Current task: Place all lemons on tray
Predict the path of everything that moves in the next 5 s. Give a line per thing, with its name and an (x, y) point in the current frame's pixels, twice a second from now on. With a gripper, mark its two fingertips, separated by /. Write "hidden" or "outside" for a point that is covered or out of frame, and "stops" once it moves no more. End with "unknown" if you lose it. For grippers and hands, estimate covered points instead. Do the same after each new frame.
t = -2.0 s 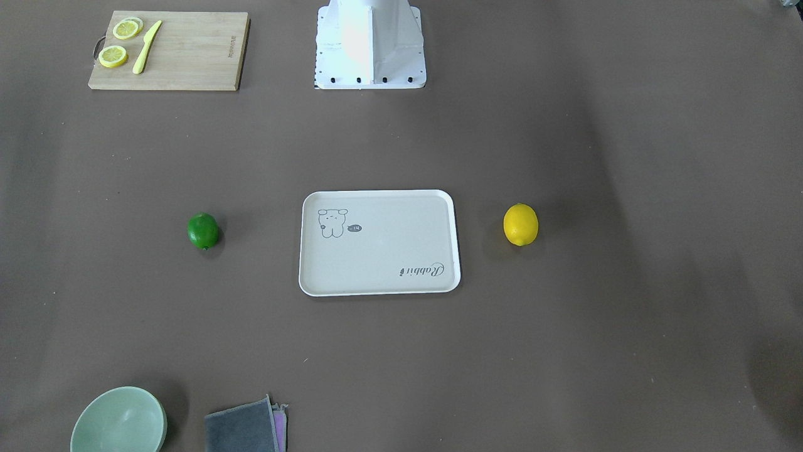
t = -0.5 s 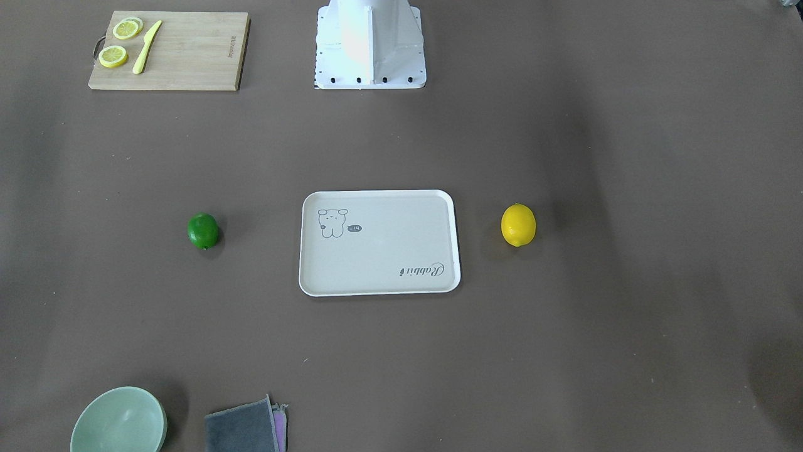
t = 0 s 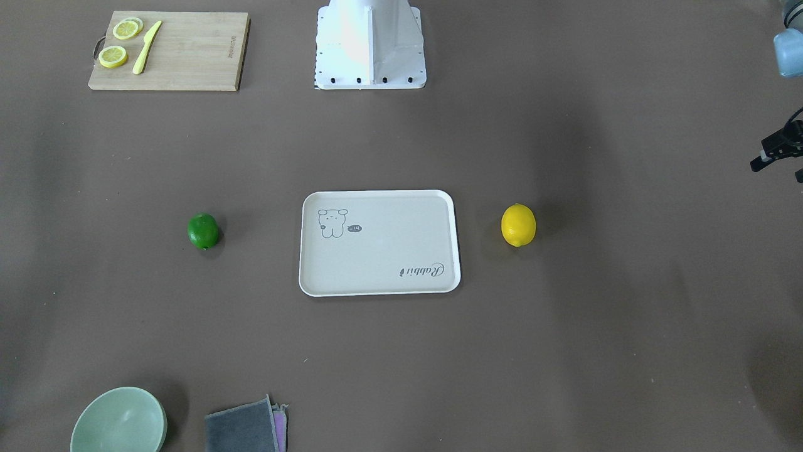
yellow lemon: (518, 225) (518, 225) (518, 225) (518, 225) (512, 226) (505, 228) (497, 231) (463, 231) (440, 229) (437, 224) (434, 224)
robot's left gripper: (796, 180)/(753, 169) (695, 199)/(657, 188) (609, 204)/(570, 194) (566, 216)/(528, 207) (538, 219)/(502, 212) (526, 218)/(492, 212) (508, 219)/(484, 216) (468, 219)/(444, 218) (443, 216)/(417, 216) (469, 226)/(431, 226) (561, 264)/(523, 264)
robot's right gripper: outside (55, 212)/(2, 223) (109, 216)/(58, 227) (130, 215)/(80, 227) (131, 215)/(82, 227) (131, 215)/(82, 227) (131, 215)/(82, 227) (133, 215)/(83, 227) (134, 214)/(85, 227) (143, 217)/(94, 229) (181, 217)/(132, 229)

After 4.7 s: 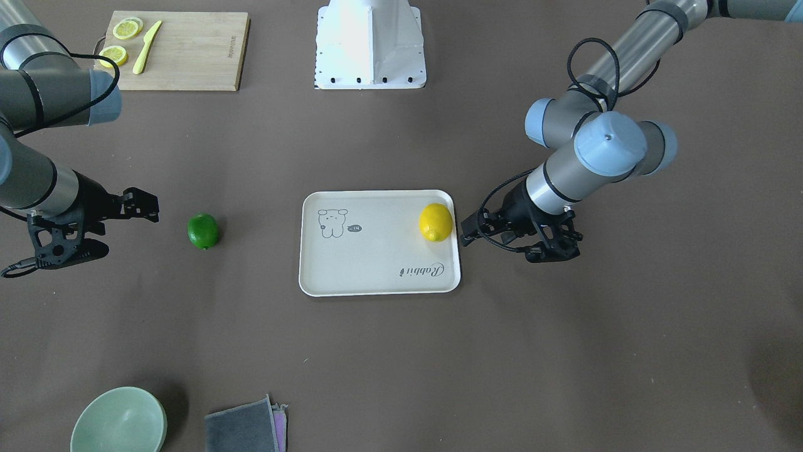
green lime: (203, 231) (203, 231) (203, 231) (214, 228) (226, 225) (242, 223) (276, 230) (310, 236) (326, 239) stops
robot's left gripper: (501, 242)/(463, 242) (599, 275)/(560, 274) (618, 281)/(579, 279) (619, 281)/(579, 280) (618, 281)/(579, 281) (616, 281)/(577, 280) (615, 281)/(576, 280) (615, 281)/(576, 279) (629, 284)/(589, 284) (705, 290)/(665, 289) outside/(769, 274)
robot's right gripper: (156, 218)/(106, 230) (196, 216)/(147, 228) (223, 230)/(178, 240) (228, 226)/(187, 236) (226, 218)/(200, 223) (263, 215)/(236, 220) (328, 225)/(301, 227) (353, 229)/(310, 233) (326, 243)/(281, 245) (230, 277)/(180, 275) (91, 283)/(40, 279)

